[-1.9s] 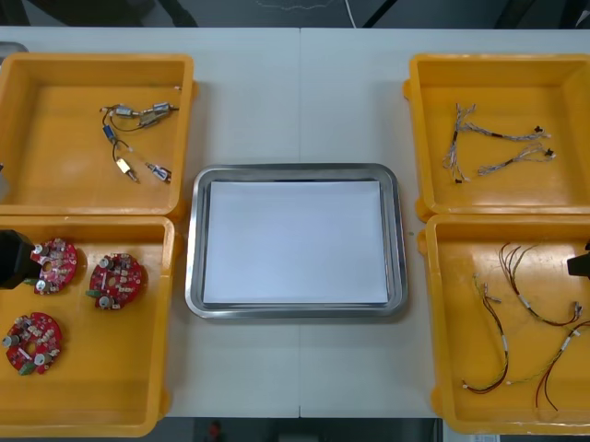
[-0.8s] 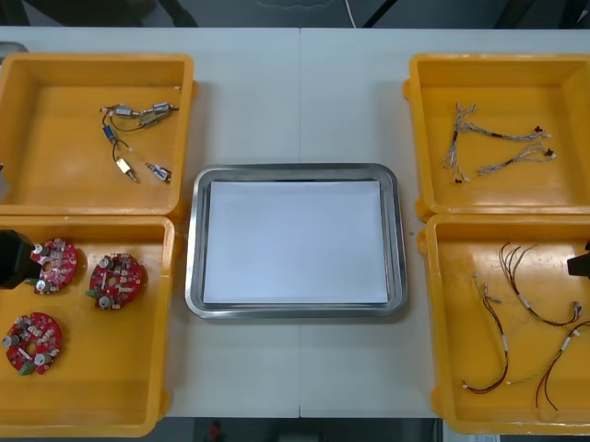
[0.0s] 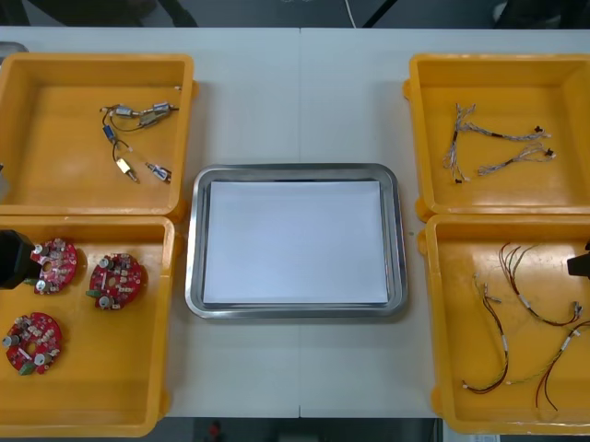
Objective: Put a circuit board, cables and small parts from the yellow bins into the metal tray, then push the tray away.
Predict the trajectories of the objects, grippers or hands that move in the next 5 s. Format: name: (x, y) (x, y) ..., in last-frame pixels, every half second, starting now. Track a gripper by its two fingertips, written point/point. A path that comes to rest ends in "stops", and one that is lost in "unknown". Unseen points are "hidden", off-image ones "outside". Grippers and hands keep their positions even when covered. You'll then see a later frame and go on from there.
left gripper: (33, 247)/(39, 274) (33, 247)/(39, 274) (33, 247)/(39, 274) (33, 247)/(39, 274) (33, 249)/(39, 276) (34, 250)/(41, 274) (32, 271)/(36, 284) (13, 303)/(12, 311) outside (16, 342)/(13, 350) (26, 337)/(23, 346)
right gripper: (568, 262)/(570, 272) (568, 262)/(570, 272) (568, 262)/(570, 272) (568, 262)/(570, 272) (569, 270)/(571, 279) outside outside (569, 334)/(586, 344) (553, 341)/(571, 353) (542, 350)/(559, 362) (542, 350)/(559, 362)

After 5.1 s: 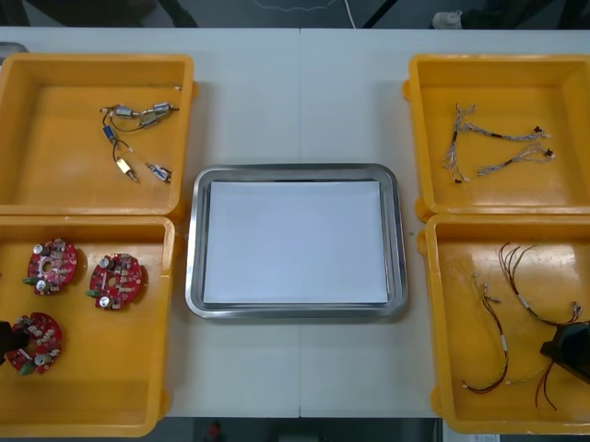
red round circuit board: (33, 343) (32, 343) (30, 328) (25, 314) (62, 288) (147, 266) (214, 262) (240, 264) (238, 264) stops
red, black and yellow cable: (557, 359) (562, 363) (577, 363) (580, 350) (579, 308) (578, 255) (564, 241) (558, 242) stops
left gripper: (29, 336)/(26, 345) (29, 340)/(27, 348) (18, 334)/(16, 342) (12, 316)/(9, 324) (47, 285)/(44, 294) (133, 260)/(130, 268) (200, 255)/(196, 263) (226, 257)/(222, 266) (227, 254)/(219, 267) (230, 250)/(217, 270) (234, 250)/(221, 270)
right gripper: (542, 349)/(560, 362) (557, 351)/(565, 358) (573, 348)/(581, 355) outside outside (576, 240)/(584, 235) (561, 245)/(569, 239) (554, 246)/(561, 240) stops

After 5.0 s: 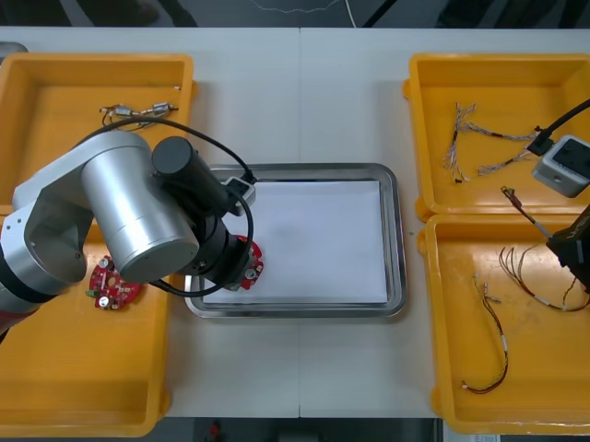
red, black and yellow cable: (554, 241) (477, 237) (397, 244) (347, 255) (333, 265) stops
small blue solenoid with wires: (109, 132) hidden hidden (109, 132) (109, 132) (109, 132) (109, 132) hidden hidden (85, 105) (104, 108)
left gripper: (234, 250)/(221, 270) (215, 202)/(202, 225) (147, 147)/(131, 171) (107, 120)/(76, 137) (100, 110)/(68, 126) (106, 120)/(80, 133) (115, 128)/(98, 139) (113, 132)/(103, 137) (101, 118)/(91, 123) (88, 104)/(79, 110) (107, 107)/(98, 113)
right gripper: (549, 245)/(557, 239) (477, 243)/(483, 235) (398, 250)/(400, 241) (344, 261)/(345, 252) (330, 274)/(331, 266) (330, 282)/(331, 266) (336, 280)/(336, 252) (345, 260)/(347, 230) (393, 224)/(399, 197) (441, 188)/(452, 164) (495, 170)/(511, 151)

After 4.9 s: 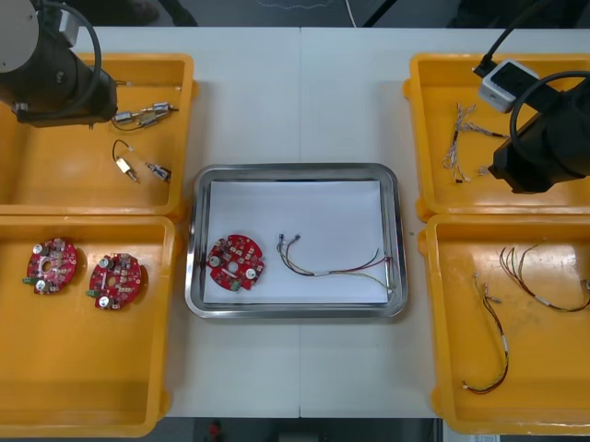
small blue solenoid with wires: (96, 105) (155, 127) (199, 149) hidden hidden hidden (238, 192) stops
grey and white twisted cable: (518, 159) (518, 159) (518, 159) (518, 159) (518, 159) (518, 159) (518, 159) (518, 159) (517, 159) (527, 147) (538, 135)
left gripper: (100, 104)/(90, 110) (158, 127)/(148, 132) (209, 158)/(200, 161) (234, 187)/(225, 183) (239, 197)/(229, 190) (241, 198)/(227, 188) (239, 190)/(219, 177) (182, 141)/(159, 133) (119, 112)/(92, 125) (114, 101)/(84, 115) (108, 90)/(77, 106)
right gripper: (492, 172)/(508, 151) (512, 158)/(532, 154) (523, 141)/(563, 147) (527, 132)/(564, 150) (518, 124)/(547, 148) (505, 138)/(528, 162) (495, 149)/(514, 175) (495, 145)/(512, 171) (492, 156)/(509, 181) (506, 149)/(519, 166) (521, 141)/(529, 151)

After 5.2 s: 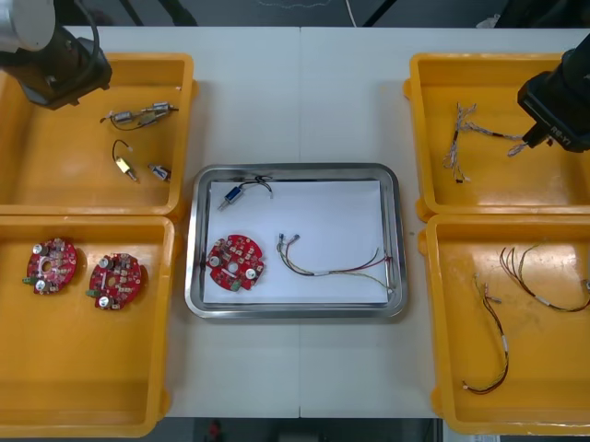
grey and white twisted cable: (541, 131) (579, 83) (497, 119) (416, 155) (357, 191) (335, 212) (326, 210) stops
small silver solenoid with wires: (123, 117) (123, 117) (123, 118) (123, 120) (122, 124) (122, 127) (117, 118) (106, 104) (96, 89) (93, 86) (97, 91)
small silver solenoid with wires: (146, 120) (146, 120) (146, 120) (146, 120) (146, 122) (148, 124) (144, 121) (132, 115) (120, 109) (115, 114) (114, 126)
left gripper: (106, 87)/(75, 103) (113, 91)/(88, 112) (119, 100)/(97, 119) (125, 110)/(106, 127) (127, 118)/(113, 130) (124, 122)/(116, 128) (120, 114)/(112, 120) (109, 99)/(101, 105) (98, 84)/(90, 90) (96, 81)/(88, 87) (100, 87)/(91, 92)
right gripper: (525, 139)/(532, 146) (570, 86)/(578, 91) (497, 124)/(503, 124) (424, 163)/(428, 157) (368, 199)/(371, 190) (343, 217)/(346, 209) (333, 215)/(336, 207) (335, 216)/(337, 208) (337, 218)/(339, 209) (338, 217)/(341, 204) (339, 214)/(344, 196)

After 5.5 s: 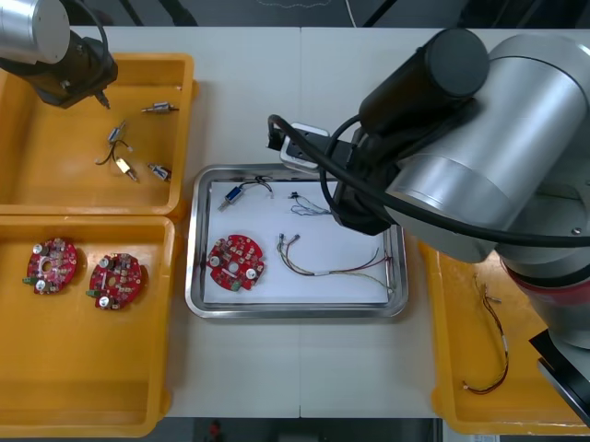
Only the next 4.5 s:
small silver solenoid with wires: (100, 97) (100, 108) (101, 111) (114, 105) (148, 114) (209, 147) (241, 175) (248, 196) (252, 202) (254, 203)
left gripper: (103, 92)/(95, 98) (102, 103)/(94, 109) (105, 108)/(97, 112) (118, 101)/(108, 105) (153, 109)/(143, 112) (215, 143)/(205, 145) (246, 172)/(236, 173) (254, 194)/(243, 195) (246, 179)/(224, 183) (236, 158)/(205, 166)
right gripper: (339, 212)/(347, 188) (399, 214)/(410, 192) (464, 210)/(474, 189) (535, 235)/(538, 224) (562, 251)/(562, 241) (565, 265)/(565, 255) (564, 270)/(564, 261) stops

